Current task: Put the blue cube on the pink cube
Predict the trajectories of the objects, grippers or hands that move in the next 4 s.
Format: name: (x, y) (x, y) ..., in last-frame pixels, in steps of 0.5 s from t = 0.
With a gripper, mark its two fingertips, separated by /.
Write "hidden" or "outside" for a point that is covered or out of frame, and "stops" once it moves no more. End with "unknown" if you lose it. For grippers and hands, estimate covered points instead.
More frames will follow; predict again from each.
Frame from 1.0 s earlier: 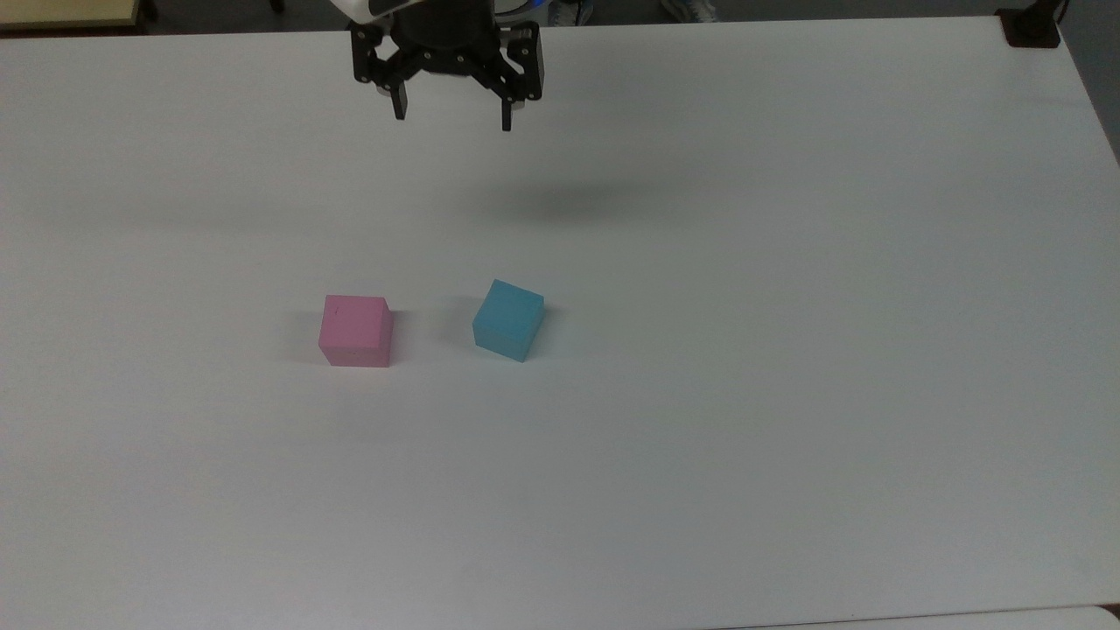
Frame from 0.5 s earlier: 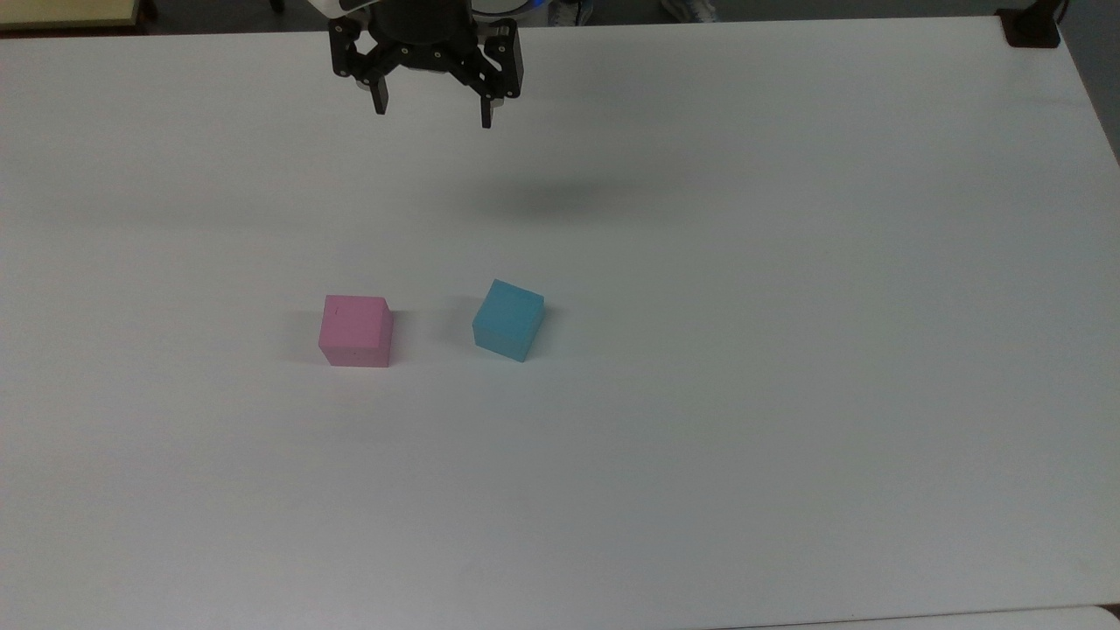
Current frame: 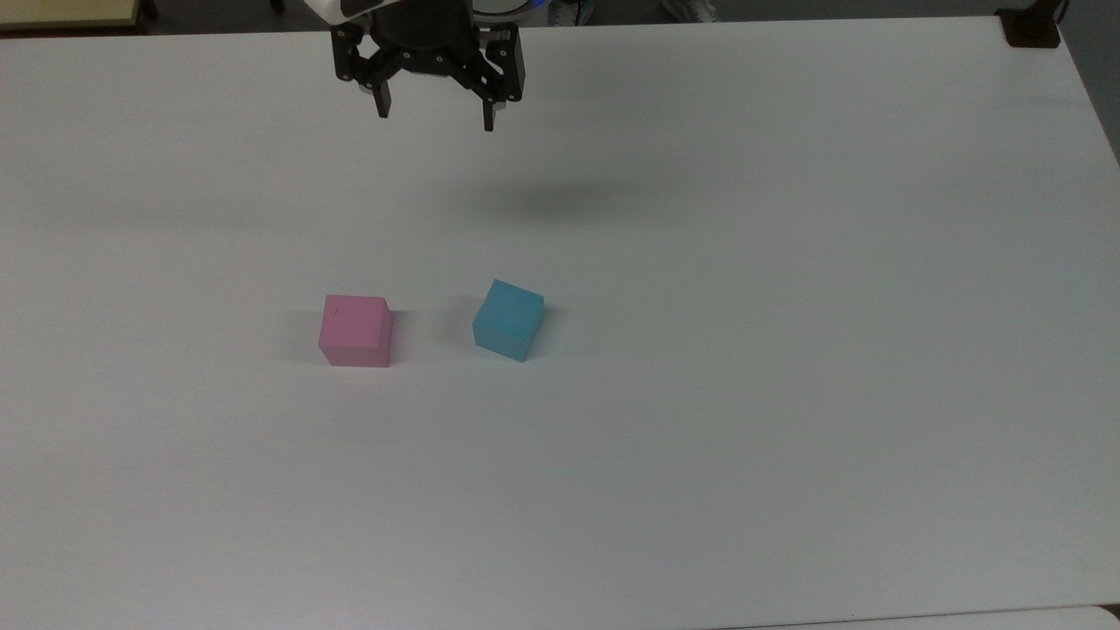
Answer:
blue cube: (509, 320) (509, 320) (509, 320) (509, 320) (506, 322) (440, 313) (367, 308) (342, 309) (341, 310)
gripper: (390, 111)/(484, 122) (418, 177)/(504, 188) (450, 260)/(524, 284) (473, 296)/(544, 322) (486, 307)/(534, 323) (401, 286)/(448, 293) (334, 294)/(382, 297) (305, 294)/(377, 297) (304, 274)/(392, 281)

